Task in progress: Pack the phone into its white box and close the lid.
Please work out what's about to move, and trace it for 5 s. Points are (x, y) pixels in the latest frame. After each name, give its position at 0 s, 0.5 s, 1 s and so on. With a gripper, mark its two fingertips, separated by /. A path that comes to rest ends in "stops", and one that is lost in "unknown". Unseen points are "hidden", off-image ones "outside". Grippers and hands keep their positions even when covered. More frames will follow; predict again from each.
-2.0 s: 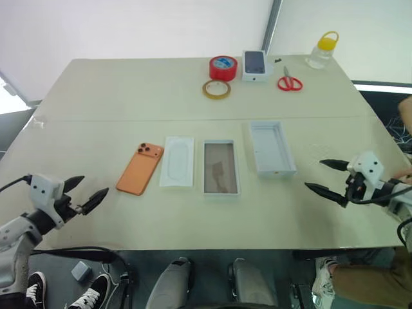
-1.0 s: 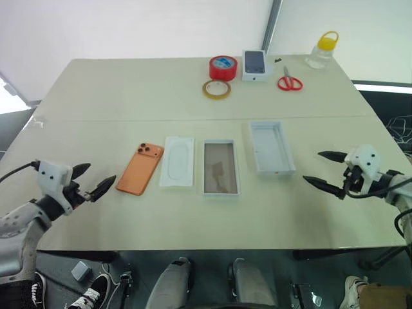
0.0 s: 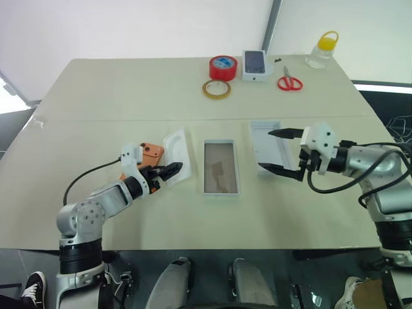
white tray insert: (177, 157) (182, 160) (184, 160) (196, 160) (180, 150) (183, 149) (187, 150) (191, 151) (196, 154) (196, 158) (194, 160)
white box base with brown interior: (221, 168) (221, 168) (223, 168) (229, 168) (227, 168) (227, 168) (216, 167) (205, 166) (196, 165) stops
left gripper: (182, 164)/(183, 165) (175, 160)/(176, 162) (183, 154)/(184, 156) (186, 167)/(185, 169) (170, 156)/(169, 160) (173, 156)/(172, 159) (177, 157)/(176, 160) (181, 158)/(179, 162) (185, 161)/(183, 165) (186, 164)/(185, 168) (190, 161)/(190, 164)
right gripper: (268, 133)/(257, 164) (268, 132)/(257, 162) (266, 128)/(255, 158) (262, 135)/(252, 165) (229, 173)/(227, 204) (223, 192)/(221, 205) (225, 183)/(223, 193) (229, 172)/(227, 189) (237, 158)/(232, 180) (238, 151)/(232, 172) (238, 146)/(232, 167)

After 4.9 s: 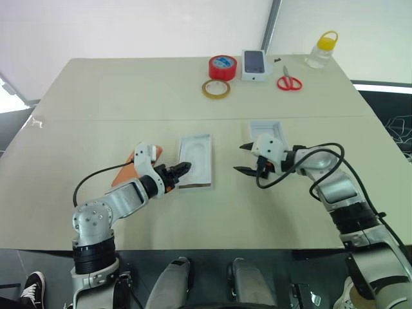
white tray insert: (194, 160) (194, 163) (195, 163) (195, 163) (194, 163) (193, 163) (193, 164) (192, 164) (191, 164) (189, 164) (187, 164)
white box base with brown interior: (196, 165) (196, 165) (196, 165) (195, 165) (194, 165) (193, 165) (193, 165) (192, 165) (191, 165) (189, 165) (187, 165)
white box lid with orange phone picture: (272, 149) (272, 149) (272, 149) (271, 149) (270, 148) (269, 148) (267, 148) (266, 147) (264, 147) (264, 147) (260, 146)
left gripper: (191, 163)/(191, 166) (183, 155)/(185, 158) (152, 150)/(163, 153) (134, 146)/(151, 148) (132, 145)/(149, 147) (130, 148)/(144, 149) (133, 157)/(139, 159) (136, 166)/(133, 169) (138, 168)/(134, 171) stops
right gripper: (239, 147)/(233, 167) (229, 147)/(223, 165) (201, 152)/(199, 161) (186, 157)/(186, 160) (186, 159)/(186, 162) (178, 156)/(178, 159) (160, 163)/(160, 165) (141, 169)/(141, 172) (138, 170)/(138, 173) stops

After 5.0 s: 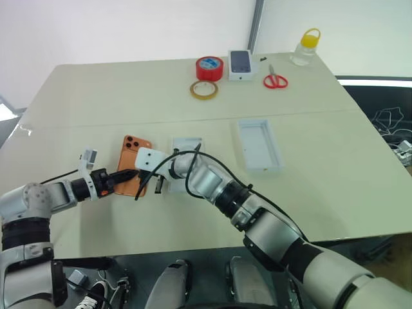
orange phone: (133, 165) (131, 167) (132, 162) (148, 151) (164, 140) (177, 148) (187, 156) (198, 162) (199, 165) (199, 165) (205, 164)
white tray insert: (187, 164) (189, 164) (188, 164) (191, 162) (194, 160) (198, 165) (199, 166) (199, 166) hidden hidden hidden
white box base with brown interior: (187, 165) (189, 165) (188, 165) (191, 163) (194, 161) (198, 166) (199, 167) (199, 167) (199, 167) (199, 167) (205, 166)
white box lid with orange phone picture: (260, 146) (262, 146) (262, 146) (266, 147) (270, 149) stops
left gripper: (139, 171)/(136, 174) (138, 169)/(135, 172) (140, 164)/(137, 167) (155, 154)/(153, 157) (171, 144)/(169, 147) (184, 152)/(181, 155) (193, 160)/(191, 162) (199, 159)/(196, 163) (191, 156)/(189, 160) (178, 161)/(177, 163) (184, 162)/(183, 164)
right gripper: (139, 173)/(139, 176) (159, 156)/(153, 167) (189, 182)/(189, 206) (191, 184)/(191, 198) (192, 186)/(192, 191) (195, 176)/(193, 201) (220, 153)/(213, 177) (226, 146)/(218, 169) (223, 148)/(216, 170) (222, 158)/(220, 164) (227, 160)/(227, 162)

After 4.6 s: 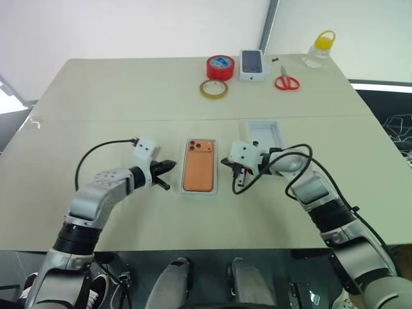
orange phone: (199, 165) (207, 163) (215, 161) (219, 160) (218, 159) (217, 159) (217, 159) (217, 159) (215, 159) stops
white box base with brown interior: (199, 167) (207, 165) (215, 163) (219, 161) (218, 161) (217, 160) (217, 160) (217, 160) (215, 160) stops
white box lid with orange phone picture: (270, 149) (271, 149) (273, 149) (273, 148) (272, 148) (272, 148) (272, 147) (272, 147) (267, 143) (253, 125) (228, 108)
left gripper: (176, 162)/(175, 164) (186, 162)/(185, 164) (196, 162)/(194, 164) (200, 163)/(199, 165) (184, 149)/(192, 164) (173, 140)/(186, 164) (176, 147)/(190, 170) (176, 149)/(192, 170) (175, 148)/(193, 168) (176, 143)/(193, 163) (171, 134)/(189, 153)
right gripper: (221, 160)/(221, 162) (229, 160)/(228, 162) (236, 159)/(235, 161) (245, 155)/(244, 157) (249, 143)/(242, 155) (252, 143)/(240, 162) (259, 148)/(243, 162) (257, 146)/(245, 158) (254, 146)/(250, 151) (240, 129)/(238, 133) (217, 114)/(217, 117)

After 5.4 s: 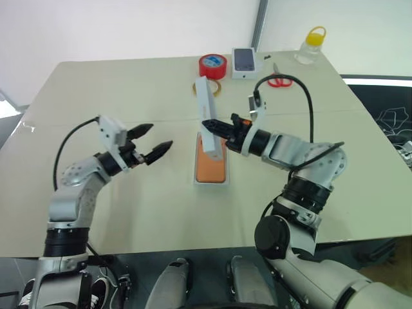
white box lid with orange phone picture: (209, 118) (196, 115) (188, 115) (180, 115) (186, 134) (188, 147) (197, 152) (202, 156) (205, 161) (211, 158) (216, 156)
left gripper: (154, 124)/(173, 141) (144, 122)/(164, 135) (147, 122)/(167, 135) (149, 122)/(169, 134) (159, 132)/(172, 140) (171, 146)/(176, 149) (189, 150)/(190, 151) (188, 150)/(190, 152) (177, 156)/(178, 158) (187, 153)/(188, 155) (197, 151)/(198, 153)
right gripper: (202, 122)/(203, 124) (191, 119)/(192, 122) (183, 124)/(184, 126) (175, 129)/(176, 131) (180, 141)/(181, 143) (182, 146)/(184, 148) (203, 141)/(204, 144) (219, 139)/(220, 142) (225, 145)/(226, 147) (230, 147)/(231, 150) (235, 150)/(236, 153)

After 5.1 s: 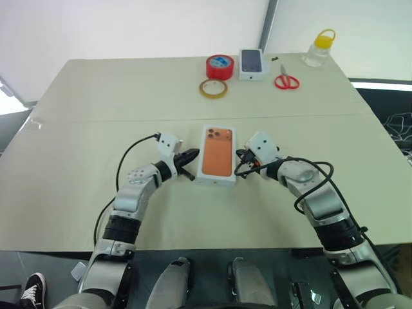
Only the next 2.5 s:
left gripper: (199, 149)/(200, 151) (198, 153)/(198, 155) (197, 156)/(197, 158) (199, 147)/(200, 149) (211, 138)/(212, 140) (210, 144)/(210, 145)
right gripper: (236, 151)/(236, 153) (236, 155)/(236, 158) (235, 160)/(235, 162) (233, 156)/(233, 159) (226, 157)/(226, 159) (224, 165)/(224, 167)

